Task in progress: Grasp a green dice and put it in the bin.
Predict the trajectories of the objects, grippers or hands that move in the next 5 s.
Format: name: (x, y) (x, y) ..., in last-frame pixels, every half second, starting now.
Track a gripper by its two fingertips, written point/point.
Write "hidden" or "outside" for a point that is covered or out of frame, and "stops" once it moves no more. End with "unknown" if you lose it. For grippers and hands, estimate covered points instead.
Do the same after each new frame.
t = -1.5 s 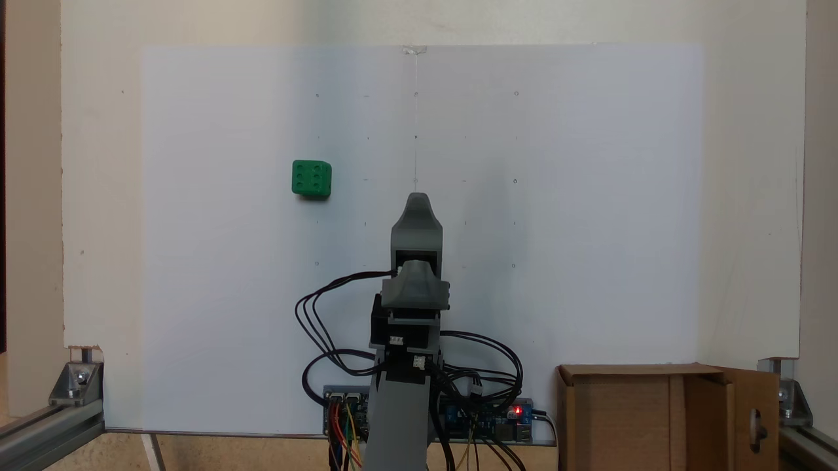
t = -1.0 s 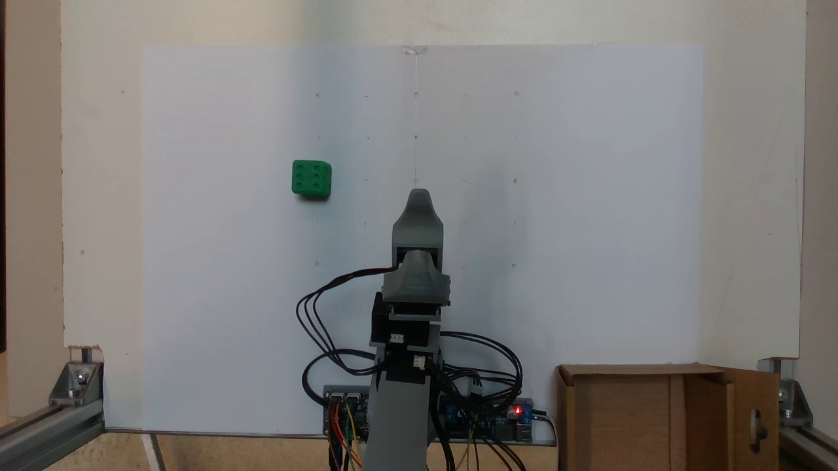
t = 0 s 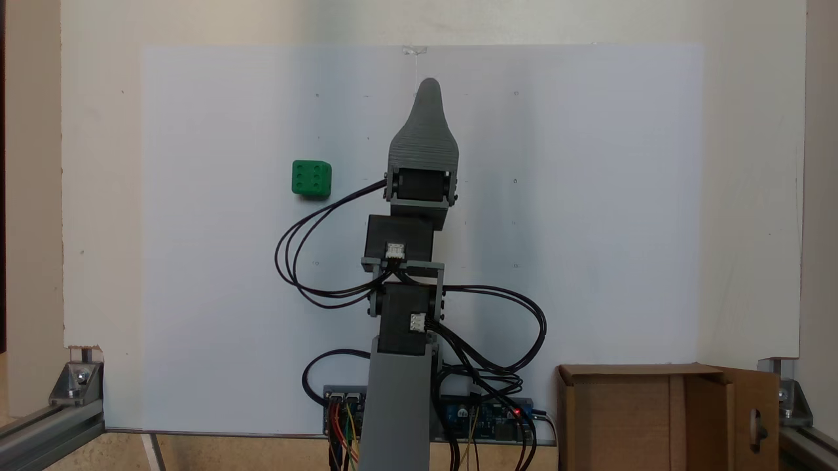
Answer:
gripper: (426, 73)/(419, 107) (387, 143)/(380, 194) (373, 229)/(365, 278) (341, 218)/(338, 269) (295, 187)/(297, 239) (294, 172)/(293, 223) (300, 163)/(297, 214) (303, 152)/(299, 202) (306, 145)/(301, 194) (308, 142)/(303, 190) (313, 147)/(308, 193)

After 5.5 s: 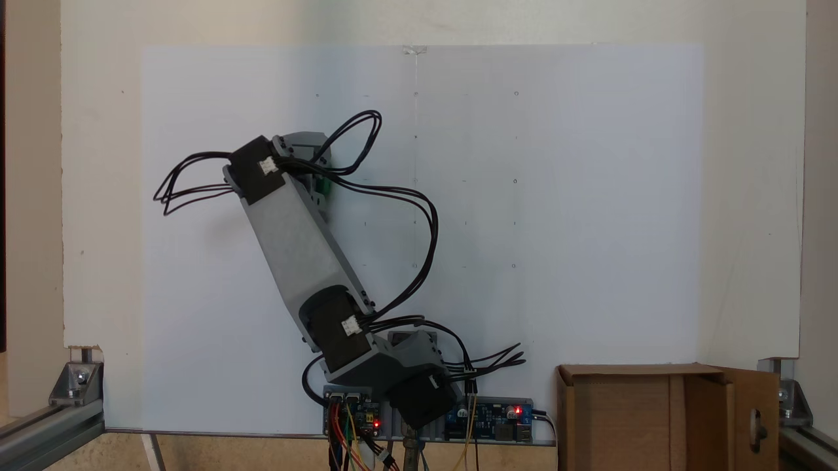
green dice: (312, 179) (312, 179) (313, 179) (315, 180) (317, 162) hidden hidden hidden (657, 425) hidden hidden
gripper: (322, 153)/(315, 198) (329, 158)/(323, 202) (324, 174)/(321, 199) (325, 174)/(321, 198) (322, 144)/(316, 171) (305, 135)/(299, 166) (334, 136)/(324, 167) (601, 206)/(572, 226) (682, 404)/(646, 404) (710, 423)/(642, 423) (711, 415)/(642, 417)

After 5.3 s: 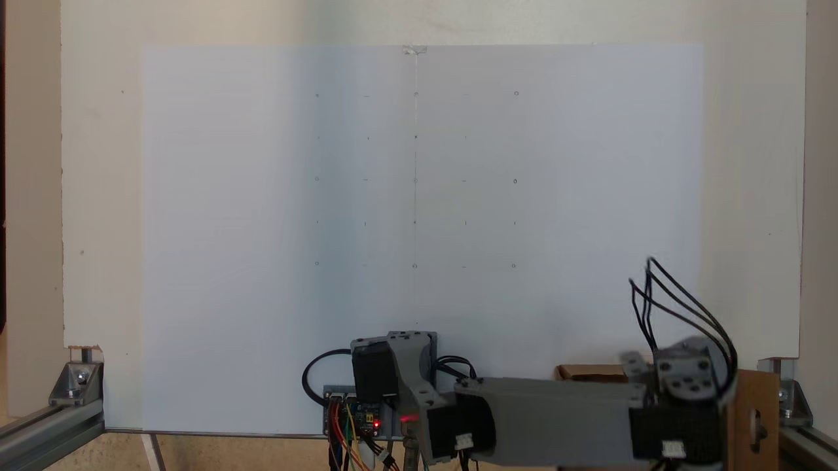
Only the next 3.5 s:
gripper: (714, 351)/(644, 362) (540, 118)/(508, 180) (365, 81)/(370, 148) (387, 120)/(388, 176) (407, 119)/(404, 166) (402, 103)/(400, 138) (403, 132)/(401, 154) (404, 166)/(404, 178)

